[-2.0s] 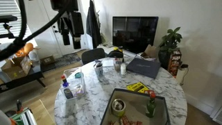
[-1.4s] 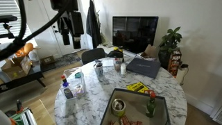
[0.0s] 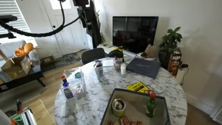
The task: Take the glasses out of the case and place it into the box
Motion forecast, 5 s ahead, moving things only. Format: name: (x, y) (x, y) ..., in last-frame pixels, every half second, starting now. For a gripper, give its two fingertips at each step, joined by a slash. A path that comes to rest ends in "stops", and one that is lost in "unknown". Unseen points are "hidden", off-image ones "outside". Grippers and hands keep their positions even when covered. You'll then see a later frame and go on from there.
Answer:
gripper: (91, 30)/(86, 28) (94, 27)/(94, 25) (103, 25)/(106, 22) (106, 26)/(109, 23) (111, 38)/(112, 35) (110, 42)/(110, 39) (112, 47)/(113, 43) (116, 49)/(116, 45) (116, 51)/(116, 49) (116, 52)/(116, 50) (115, 55)/(115, 53)

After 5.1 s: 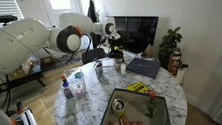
white-framed sunglasses: (116, 53) (116, 53) (116, 53) (115, 53) (117, 50) (121, 40) (126, 40) (118, 49) (116, 50) (109, 52) (102, 47)
gripper: (114, 56)/(114, 54) (112, 57)/(112, 55) (111, 57)/(111, 56) (112, 52)/(112, 52) (114, 48)/(114, 48) (121, 36)/(121, 35) (126, 34)/(127, 34) (120, 43)/(120, 43) (119, 45)/(119, 45) (111, 45)/(111, 45) (103, 42)/(104, 41)

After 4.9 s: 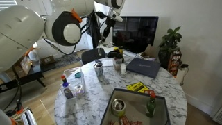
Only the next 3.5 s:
white-framed sunglasses: (101, 47) (108, 47) (115, 46) (121, 46) (123, 48) (134, 65) (130, 79) (125, 84)
gripper: (104, 42)/(104, 42) (105, 41)/(105, 40) (116, 37)/(117, 37) (124, 40)/(125, 40) (127, 41)/(128, 41) (141, 58)/(142, 58) (140, 74)/(142, 75) (134, 78)/(135, 79)

